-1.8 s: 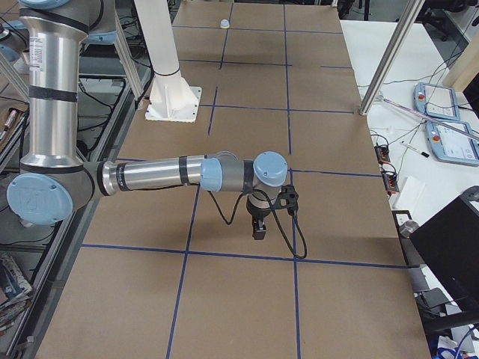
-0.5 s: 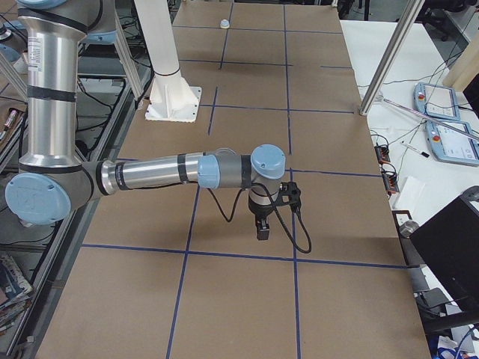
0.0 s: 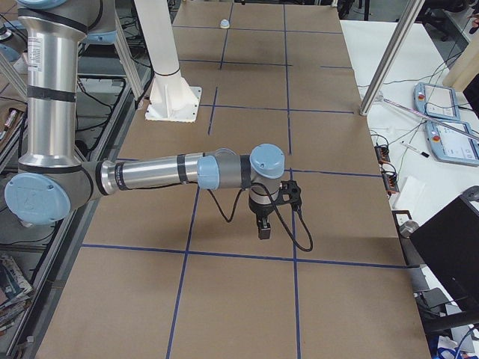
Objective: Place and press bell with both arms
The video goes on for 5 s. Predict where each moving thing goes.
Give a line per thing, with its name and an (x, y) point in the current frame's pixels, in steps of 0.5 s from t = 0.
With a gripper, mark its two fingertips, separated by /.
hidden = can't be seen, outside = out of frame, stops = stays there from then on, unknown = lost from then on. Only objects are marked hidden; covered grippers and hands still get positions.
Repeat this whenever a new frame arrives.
small blue and white bell: (225, 24) (225, 24) (225, 24) (225, 24) (225, 24) (225, 24) (225, 24) (228, 22) (232, 20) (246, 17) (264, 19)
robot's left gripper: (246, 1)/(243, 7) (237, 10)/(234, 16) (231, 18)/(227, 23) (227, 20)/(222, 26) (227, 24)/(222, 29) (227, 25)/(223, 31) (227, 25)/(222, 31) (226, 26)/(221, 30) (230, 25)/(226, 29) (245, 18)/(242, 22) (268, 19)/(266, 24)

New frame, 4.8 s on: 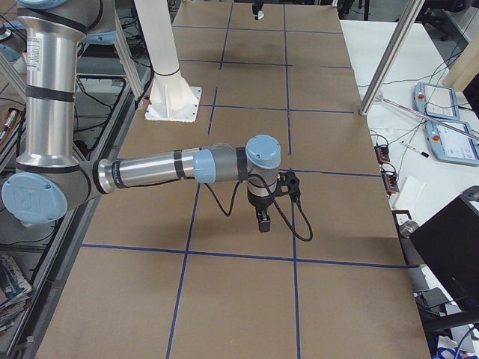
small blue and white bell: (259, 14) (275, 29) (281, 53) (281, 82) (280, 102) (279, 103) stops
robot's left gripper: (260, 18)/(257, 23) (279, 26)/(278, 31) (281, 60)/(282, 66) (282, 89)/(284, 97) (277, 102)/(279, 109) (276, 101)/(279, 111) (281, 92)/(283, 103) (284, 66)/(283, 75) (288, 29)/(285, 37) (278, 2)/(275, 9) outside
robot's right gripper: (258, 205)/(263, 229) (258, 205)/(263, 229) (258, 206)/(262, 230) (258, 206)/(262, 230) (258, 206)/(262, 230) (258, 206)/(263, 230) (261, 197)/(266, 221) (266, 181)/(270, 203) (272, 154)/(277, 173) (275, 115)/(277, 131) (274, 90)/(274, 102)

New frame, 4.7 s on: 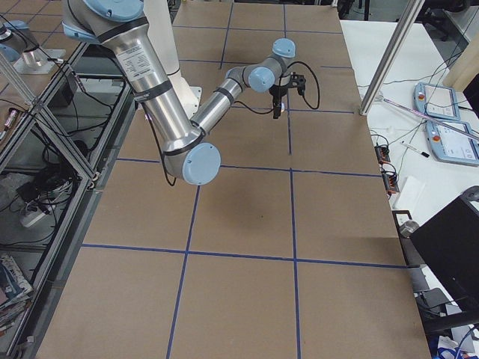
robot's left gripper: outside/(271, 2) outside outside outside outside outside outside outside outside stops
robot's right gripper: (274, 104)/(275, 119) (275, 87)/(275, 97) (281, 92)/(280, 97) (280, 100)/(280, 100) (279, 103)/(279, 103) (280, 99)/(280, 99) (290, 96)/(289, 98) (303, 110)/(303, 123) (298, 147)/(304, 164) (272, 190)/(277, 212) (249, 211)/(251, 235)

